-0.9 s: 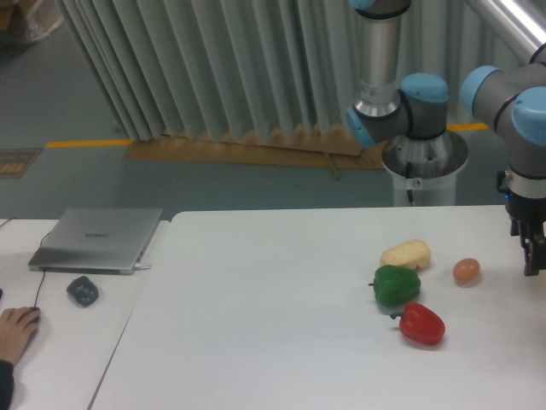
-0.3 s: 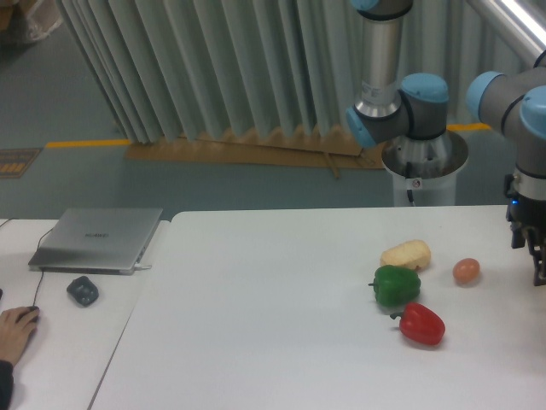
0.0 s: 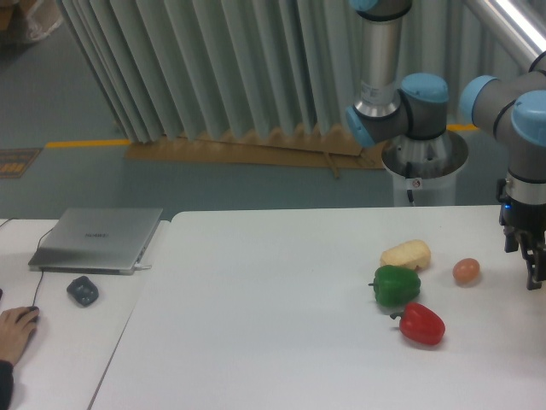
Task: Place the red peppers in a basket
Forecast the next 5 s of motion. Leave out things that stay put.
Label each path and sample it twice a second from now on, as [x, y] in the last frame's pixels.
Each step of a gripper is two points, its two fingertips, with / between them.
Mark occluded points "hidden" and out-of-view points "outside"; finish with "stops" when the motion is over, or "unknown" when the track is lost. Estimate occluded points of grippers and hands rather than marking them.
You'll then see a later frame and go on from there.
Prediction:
red bell pepper: [421, 325] [421, 325] [421, 325] [421, 325] [421, 325] [421, 325] [421, 325] [422, 326] [426, 325] [476, 301] hidden
gripper: [534, 289]/[512, 254] [536, 289]/[513, 253] [534, 292]/[513, 257] [481, 315]/[474, 276] [423, 332]/[427, 292] [420, 340]/[426, 298] [424, 346]/[430, 304] [423, 349]/[428, 311] [426, 340]/[429, 319] [474, 311]/[467, 292] outside

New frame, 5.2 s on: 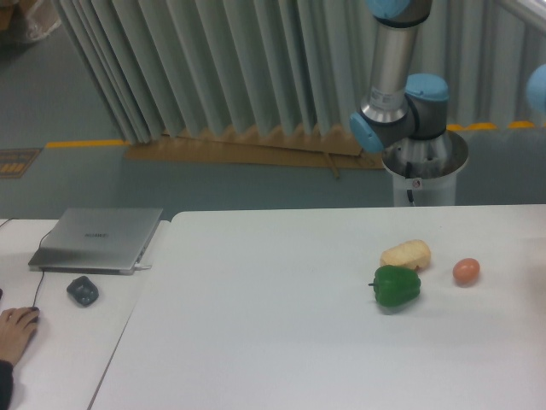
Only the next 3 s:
gripper: outside outside outside outside outside outside outside/[534, 240]

